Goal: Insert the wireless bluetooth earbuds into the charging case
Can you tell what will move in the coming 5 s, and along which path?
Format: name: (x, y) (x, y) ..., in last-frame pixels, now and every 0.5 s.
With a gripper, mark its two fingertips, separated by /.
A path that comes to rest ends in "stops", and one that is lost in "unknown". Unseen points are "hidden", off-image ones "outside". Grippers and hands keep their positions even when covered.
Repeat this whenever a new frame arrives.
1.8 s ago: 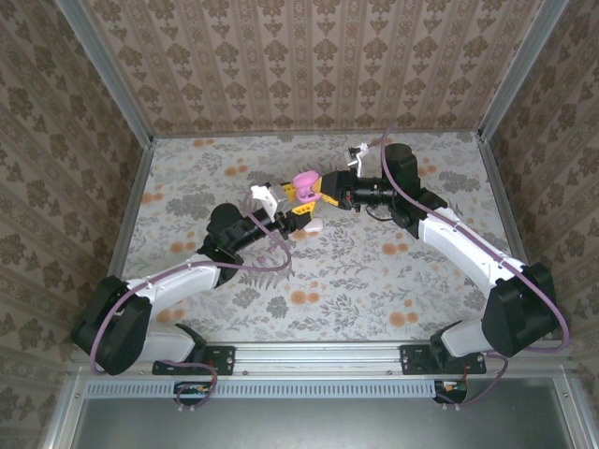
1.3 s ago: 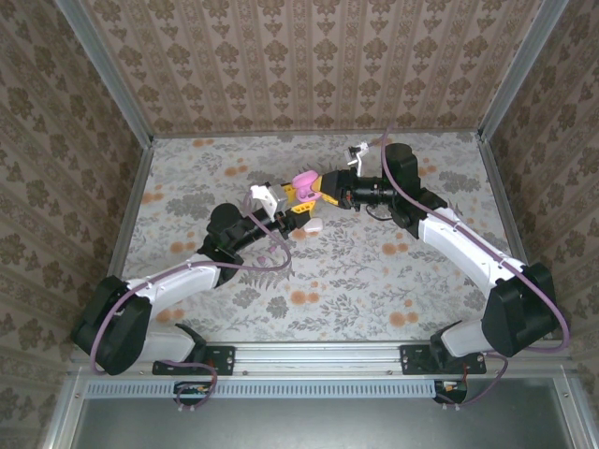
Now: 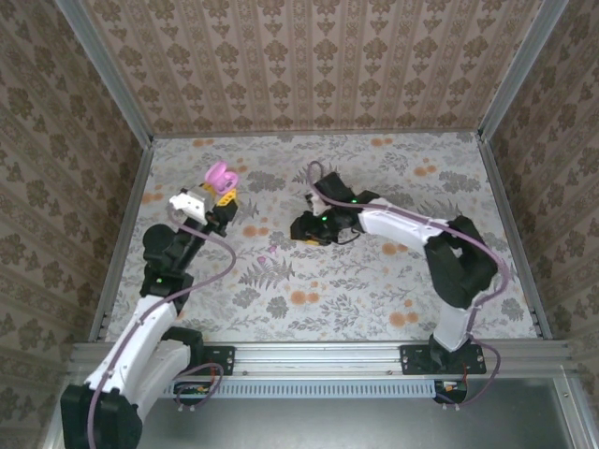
pink charging case: (221, 179) (219, 181) (217, 184) (217, 185) (221, 186) (230, 188) (235, 188) stops
pink earbud: (271, 249) (271, 249) (271, 249) (271, 249) hidden (322, 264) (321, 267) (318, 270) hidden hidden hidden
robot's left gripper: (221, 183)/(233, 189) (215, 190)/(228, 196) (215, 190)/(228, 197) (215, 190)/(229, 197) (218, 191)/(231, 198) (231, 193)/(243, 200) stops
robot's right gripper: (293, 238)/(305, 240) (268, 245)/(279, 245) (267, 247)/(277, 245) (270, 249)/(279, 246) (291, 256)/(300, 253) (318, 256)/(329, 256) (323, 262)/(332, 263) (318, 261)/(328, 261) (314, 270)/(322, 264) stops

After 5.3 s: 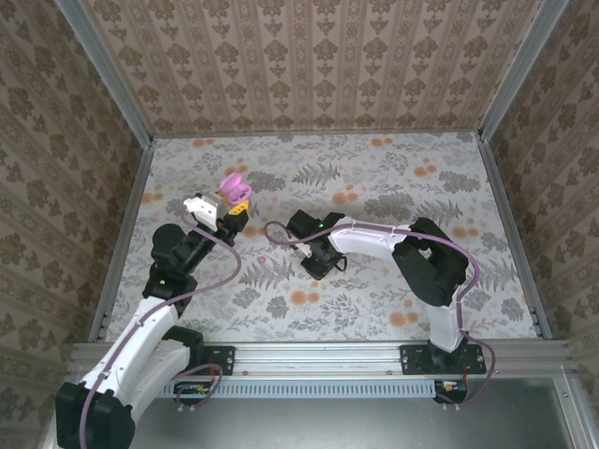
pink charging case: (235, 188) (236, 188) (236, 188) (236, 188) (238, 189) (255, 188) (290, 188) (300, 190) (304, 193) stops
pink earbud: hidden hidden hidden hidden hidden hidden (309, 191) hidden hidden hidden (290, 267)
robot's left gripper: (234, 194)/(246, 201) (234, 194)/(246, 201) (234, 194)/(246, 201) (234, 194)/(246, 201) (235, 194)/(247, 201) (249, 193)/(260, 201) (292, 195)/(300, 204) (303, 195)/(309, 205) (307, 200)/(312, 210) stops
robot's right gripper: (317, 273)/(323, 266) (314, 272)/(324, 264) (310, 270)/(320, 263) (310, 270)/(318, 264) (311, 268)/(317, 264) (319, 235)/(326, 234) (315, 192)/(320, 192) (302, 198)/(307, 197) (297, 196)/(301, 196) stops

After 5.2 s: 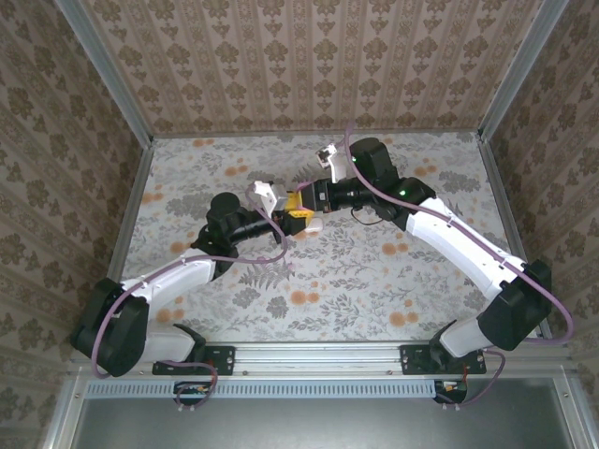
pink charging case: (305, 195) (285, 191) (250, 192) (233, 198) stops
pink earbud: (290, 267) (287, 306) (285, 322) hidden hidden hidden hidden hidden hidden hidden hidden
robot's left gripper: (307, 201)/(313, 212) (286, 190)/(294, 198) (240, 193)/(251, 198) (230, 207)/(241, 213) stops
robot's right gripper: (297, 199)/(303, 198) (317, 207)/(325, 205) (303, 295)/(312, 288) (288, 322)/(298, 320) (281, 325)/(289, 324) (282, 324)/(289, 323) (285, 318)/(292, 317) (295, 302)/(304, 301) stops

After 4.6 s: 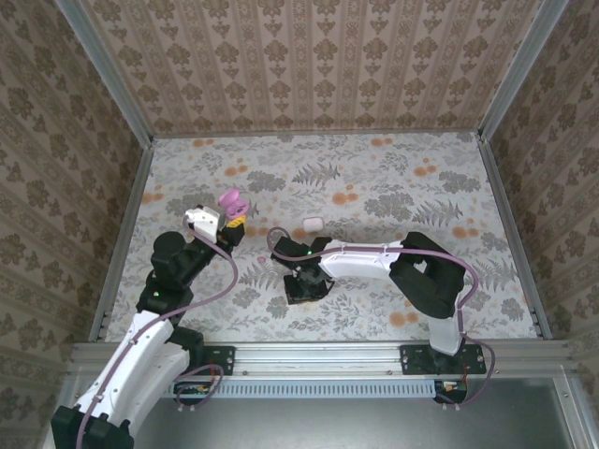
pink charging case: (233, 203) (233, 203) (232, 203) (231, 204) (231, 204) (230, 204) (230, 204) (230, 204) (232, 204) (233, 204) (253, 209)
robot's left gripper: (231, 210)/(242, 216) (230, 210)/(242, 216) (231, 210)/(242, 216) (229, 211)/(240, 217) (228, 211)/(239, 217) (228, 211)/(239, 217) (228, 211)/(239, 217) (228, 211)/(239, 217) (228, 211)/(239, 217) (229, 211)/(240, 217) (252, 217)/(261, 224)
robot's right gripper: (294, 302)/(302, 301) (292, 302)/(300, 300) (283, 298)/(292, 297) (281, 302)/(291, 299) (279, 308)/(289, 305) (281, 310)/(290, 307) (283, 308)/(292, 306) (285, 306)/(293, 304) (286, 305)/(293, 303) (289, 300)/(295, 298) (312, 244)/(319, 244)

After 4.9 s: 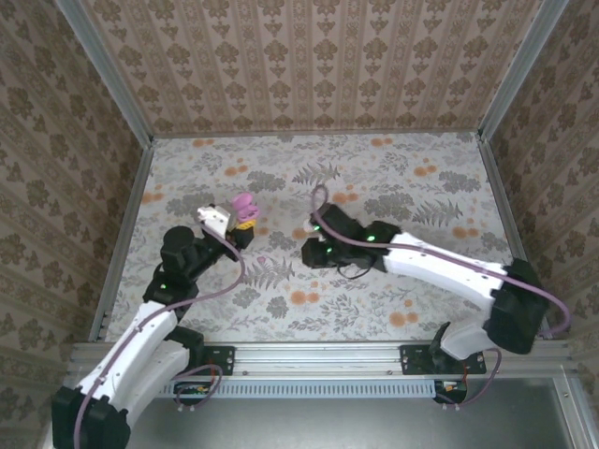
pink charging case: (245, 208) (286, 216) (293, 217) stops
robot's left gripper: (243, 214)/(253, 220) (284, 221)/(291, 230) (291, 221)/(297, 232) stops
robot's right gripper: (305, 257)/(312, 257) (307, 222)/(313, 220) (290, 228)/(295, 226) (287, 226)/(293, 224) (297, 224)/(304, 222) (289, 223)/(294, 222) (284, 224)/(291, 222) (284, 221)/(291, 219) (282, 221)/(290, 219) (284, 220)/(293, 218) (285, 220)/(294, 218)

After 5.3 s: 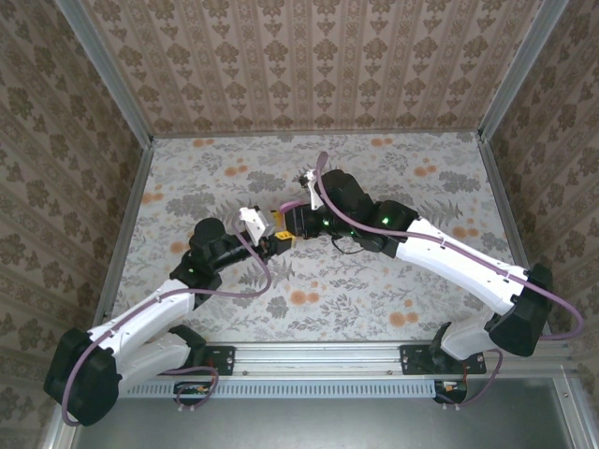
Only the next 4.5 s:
robot's right gripper: (286, 219)/(295, 217) (290, 216)/(298, 214) (286, 214)/(292, 213) (285, 217)/(293, 216) (290, 218)/(297, 217) (282, 220)/(288, 218) (315, 207)/(322, 206) (288, 220)/(293, 219) (280, 219)/(284, 218) (280, 213)/(287, 212)

